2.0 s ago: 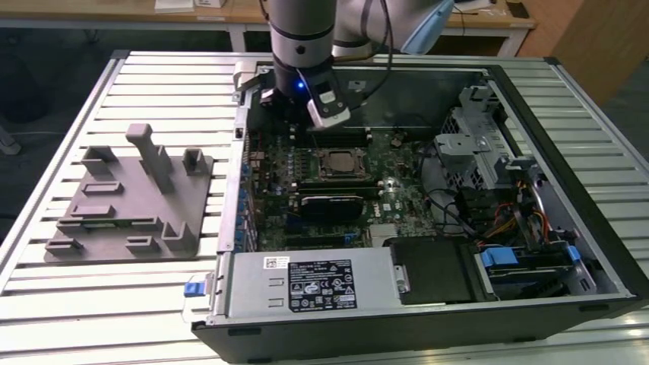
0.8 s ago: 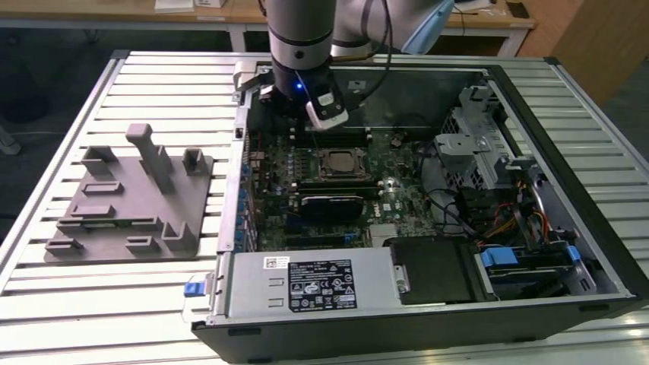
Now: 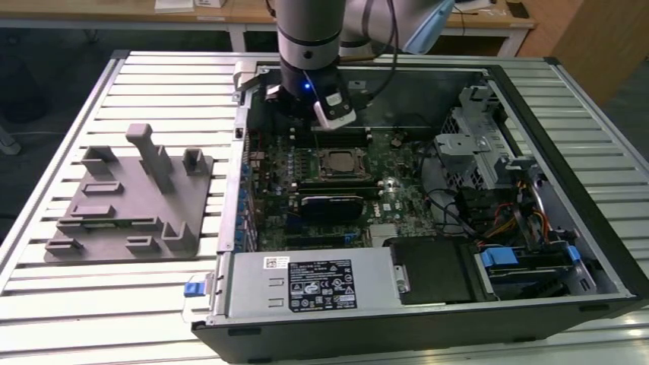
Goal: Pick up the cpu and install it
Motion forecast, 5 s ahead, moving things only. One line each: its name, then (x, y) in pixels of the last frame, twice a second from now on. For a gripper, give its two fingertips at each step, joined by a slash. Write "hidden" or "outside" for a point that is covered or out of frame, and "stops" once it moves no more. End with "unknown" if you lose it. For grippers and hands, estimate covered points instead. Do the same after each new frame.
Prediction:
thin metal CPU socket lever: (315, 138) (317, 137) (319, 136) (323, 137) (334, 141) stops
gripper: (307, 133)/(307, 133) (310, 133)/(310, 133) (314, 133)/(313, 133) (317, 133)/(317, 133) (320, 133)/(320, 133) (324, 133)/(323, 133) (327, 133)/(326, 133) (328, 133)/(327, 133) (328, 133)/(328, 133) (332, 135)/(332, 135) (334, 137)/(334, 137)

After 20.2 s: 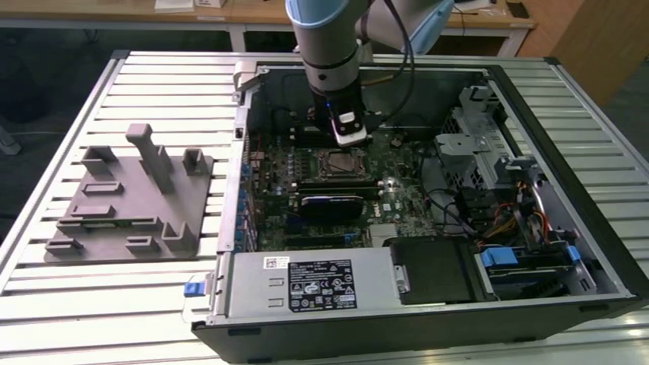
gripper: (346, 151)/(346, 151) (346, 149)/(346, 149) (347, 145)/(347, 145) (347, 145)/(347, 145) (345, 146)/(345, 146) (342, 149)/(342, 149) (341, 152)/(340, 152) (341, 155)/(341, 155) (342, 160)/(341, 160) (343, 164)/(342, 164) (343, 166)/(343, 166)

